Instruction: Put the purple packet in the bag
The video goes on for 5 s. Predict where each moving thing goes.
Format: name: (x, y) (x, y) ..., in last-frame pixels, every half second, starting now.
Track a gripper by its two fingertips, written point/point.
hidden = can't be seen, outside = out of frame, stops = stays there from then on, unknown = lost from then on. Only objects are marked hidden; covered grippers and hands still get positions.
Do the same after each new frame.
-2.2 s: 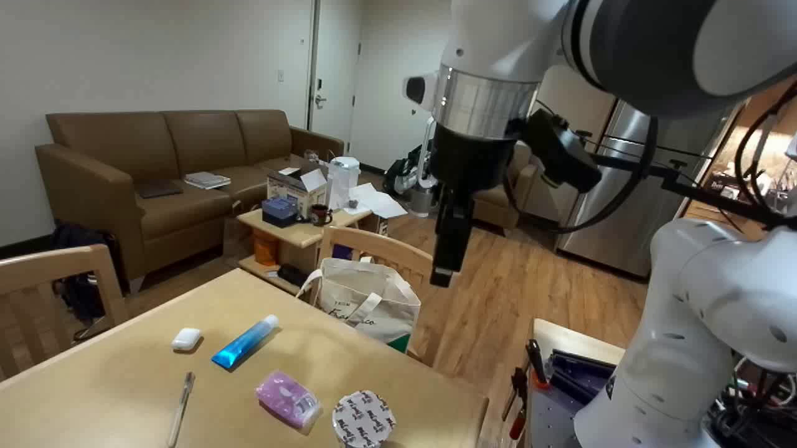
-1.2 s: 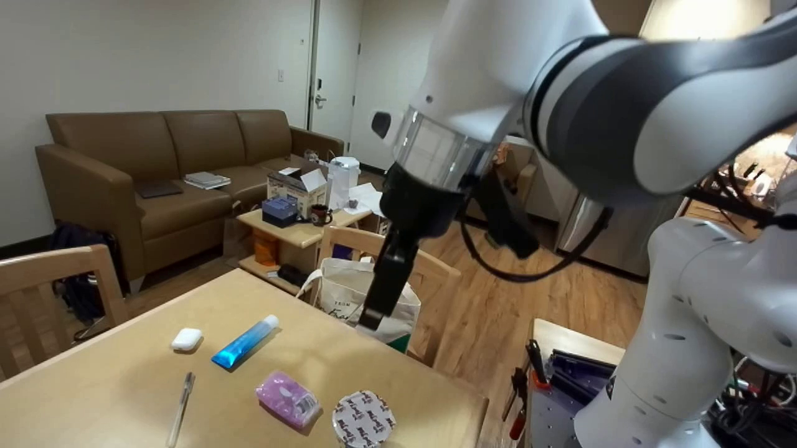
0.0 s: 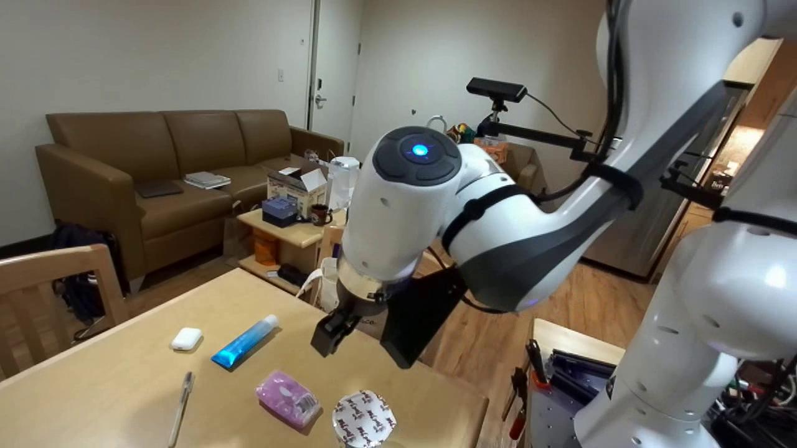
gripper: (369, 306)/(330, 344) (350, 322)/(313, 361) (338, 357)/(315, 401) (337, 362)/(316, 406) (327, 364)/(309, 406) (316, 382)/(302, 421) (324, 355)/(302, 394) (327, 360)/(300, 399) (330, 372)/(306, 410) (315, 393)/(290, 427) (318, 394)/(306, 416)

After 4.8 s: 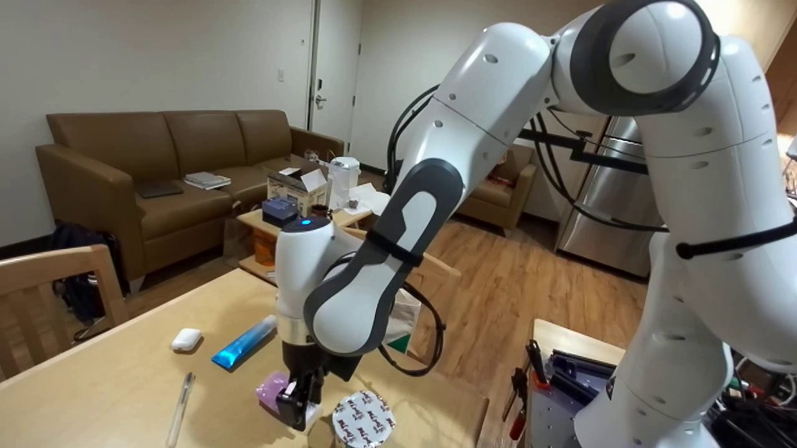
purple packet: (288, 399) (288, 399) (288, 399) (288, 399) (288, 399) (288, 399) (288, 400) (288, 401) (286, 399) (283, 391) (282, 360)
gripper: (315, 401)/(300, 426) (318, 381)/(301, 415) (317, 365)/(298, 406) (314, 355)/(294, 394) (311, 358)/(287, 395) (308, 365)/(279, 399) (315, 365)/(286, 399) (310, 373)/(281, 406) (301, 406)/(279, 432) (294, 404)/(287, 413) (291, 365)/(290, 367)

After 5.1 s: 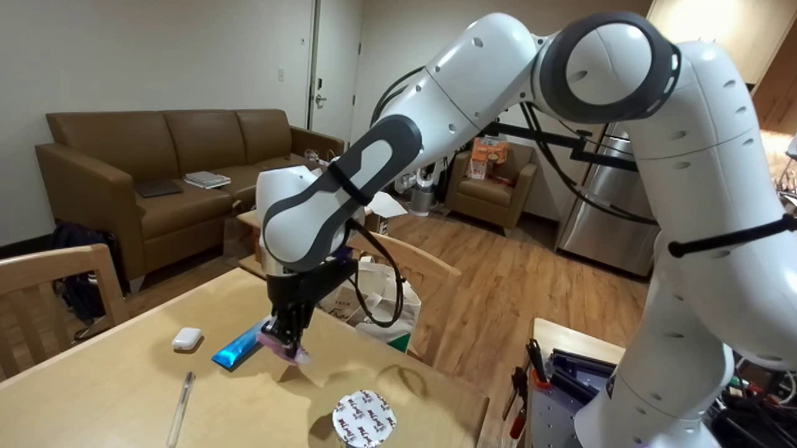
purple packet: (283, 347) (309, 318) (322, 329) (317, 382) (318, 380) (318, 380) (316, 383) (313, 392) (315, 371) (331, 326) (351, 274)
gripper: (295, 353)/(293, 355) (333, 314)/(331, 315) (337, 322)/(333, 327) (339, 355)/(328, 376) (348, 337)/(342, 362) (326, 347)/(322, 372) (319, 373)/(318, 401) (316, 396)/(315, 418) (317, 379)/(316, 384) (327, 330)/(327, 330) (353, 275)/(353, 275)

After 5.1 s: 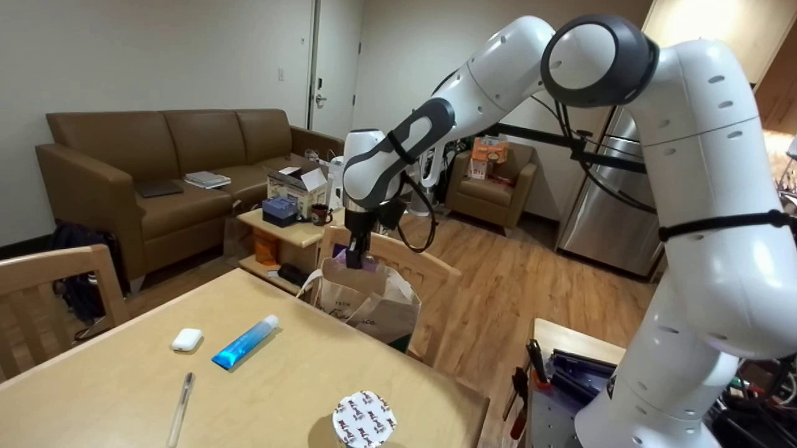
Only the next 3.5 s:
gripper: (358, 271)/(358, 271) (356, 272)/(356, 272) (368, 279)/(368, 279) (380, 294)/(380, 295) (379, 291)/(374, 300) (374, 271)/(363, 288) (363, 244)/(351, 262) (344, 236)/(332, 253)

